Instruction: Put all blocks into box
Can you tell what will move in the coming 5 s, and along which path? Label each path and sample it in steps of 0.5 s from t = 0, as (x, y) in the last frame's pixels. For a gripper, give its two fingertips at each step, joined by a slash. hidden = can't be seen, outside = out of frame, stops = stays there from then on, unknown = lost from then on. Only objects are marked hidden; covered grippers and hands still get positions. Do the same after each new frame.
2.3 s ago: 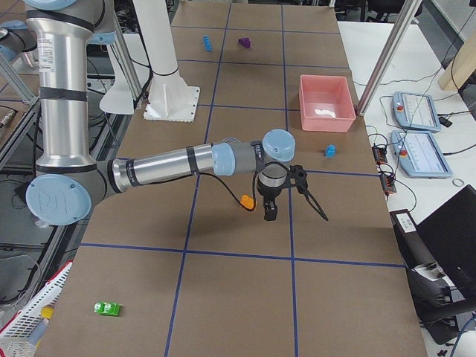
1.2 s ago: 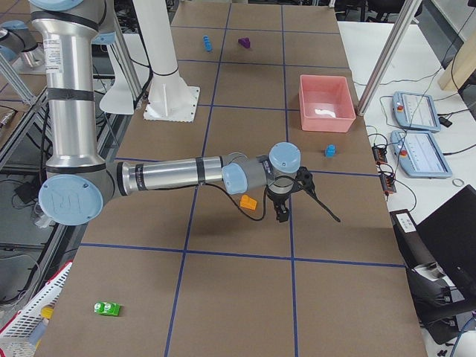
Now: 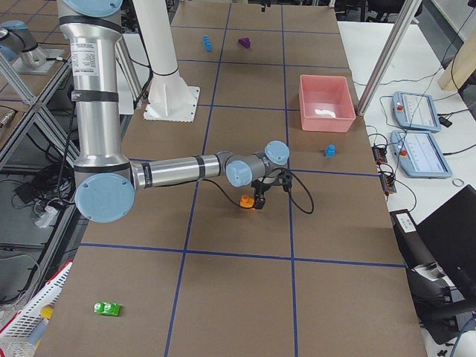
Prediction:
orange block: (248, 202) (248, 202) (264, 179) (287, 144) (310, 108) (315, 104) (317, 102) (316, 108) (315, 112) hidden hidden
purple block: (245, 42) (245, 42) (245, 42) (245, 42) (245, 42) (245, 43) (246, 44) (263, 50) (280, 59) (297, 75) (314, 92)
robot's left gripper: (268, 7)/(263, 12) (267, 14)/(261, 19) (261, 27)/(253, 32) (252, 36)/(242, 40) (250, 39)/(240, 42) (248, 41)/(241, 43) (248, 43)/(244, 45) (263, 50)/(261, 52) (288, 58)/(288, 61) (320, 73)/(321, 75) (327, 70)/(329, 77)
robot's right gripper: (253, 187)/(255, 207) (246, 193)/(247, 211) (258, 183)/(259, 190) (296, 131)/(295, 137) (311, 103)/(310, 108) (313, 98)/(312, 103) (318, 98)/(316, 103) (326, 92)/(322, 104) (335, 125)/(331, 140) (335, 145)/(331, 159) (336, 142)/(331, 157)

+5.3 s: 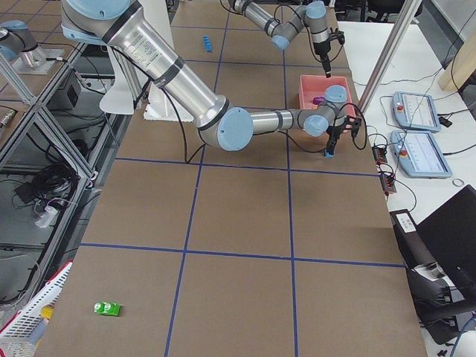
small blue block: (329, 151) (333, 138) (337, 126) (337, 112) (328, 96) (326, 102) (325, 109) stops
robot's left gripper: (326, 70)/(329, 78) (326, 69)/(328, 77) (311, 65)/(312, 72) (287, 51)/(287, 56) (263, 38)/(259, 45) (241, 39)/(232, 46) (227, 36)/(216, 41) (218, 39)/(206, 42) (213, 43)/(201, 47) (210, 46)/(203, 48) (212, 48)/(208, 49)
robot's right gripper: (335, 140)/(330, 154) (330, 146)/(326, 156) (337, 142)/(335, 148) (334, 106)/(332, 111) (326, 95)/(324, 100) (326, 84)/(322, 95) (312, 103)/(306, 118) (273, 156)/(269, 174) (249, 188)/(245, 208) (218, 212)/(214, 235) (180, 239)/(176, 265)

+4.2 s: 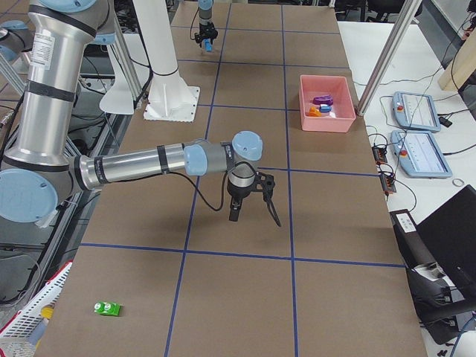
long blue block: (207, 43) (208, 44) (213, 45) (254, 51) (284, 53) (325, 62) (329, 75) (330, 90) (331, 102) stops
green block: (107, 309) (107, 309) (107, 309) (107, 309) (107, 309) (107, 309) (153, 277) (205, 241) (255, 200) (292, 136) (322, 94)
robot's left gripper: (212, 44)/(201, 47) (209, 46)/(204, 48) (221, 49)/(217, 50) (258, 53)/(254, 55) (298, 54)/(297, 57) (333, 60)/(333, 63) (338, 71)/(340, 75) (330, 67)/(332, 74) (301, 52)/(301, 58) (294, 29)/(290, 37) (293, 10)/(288, 18)
robot's right gripper: (238, 198)/(234, 219) (204, 222)/(200, 245) (167, 248)/(162, 275) (133, 274)/(126, 302) (114, 293)/(104, 322) (108, 298)/(99, 320) (124, 296)/(120, 307) (186, 253)/(183, 263) (273, 173)/(271, 181) (303, 104)/(301, 110) (321, 89)/(319, 94)

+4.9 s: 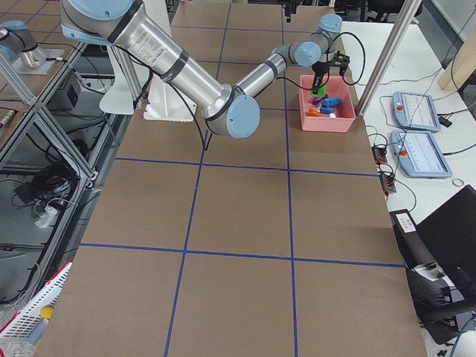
green block: (319, 90) (328, 103) (335, 114) stops
robot's left gripper: (294, 14)/(289, 23) (291, 3)/(286, 11) outside/(285, 8) outside/(285, 4) outside outside outside/(274, 1) outside/(273, 1) outside/(270, 1) stops
robot's right gripper: (316, 89)/(315, 94) (324, 93)/(323, 99) (324, 92)/(321, 106) (317, 132)/(314, 151) (279, 191)/(278, 215) (258, 222)/(261, 249) (252, 229)/(256, 256) (255, 226)/(259, 253) (255, 226)/(259, 253) (255, 222)/(258, 249) (257, 222)/(261, 249)

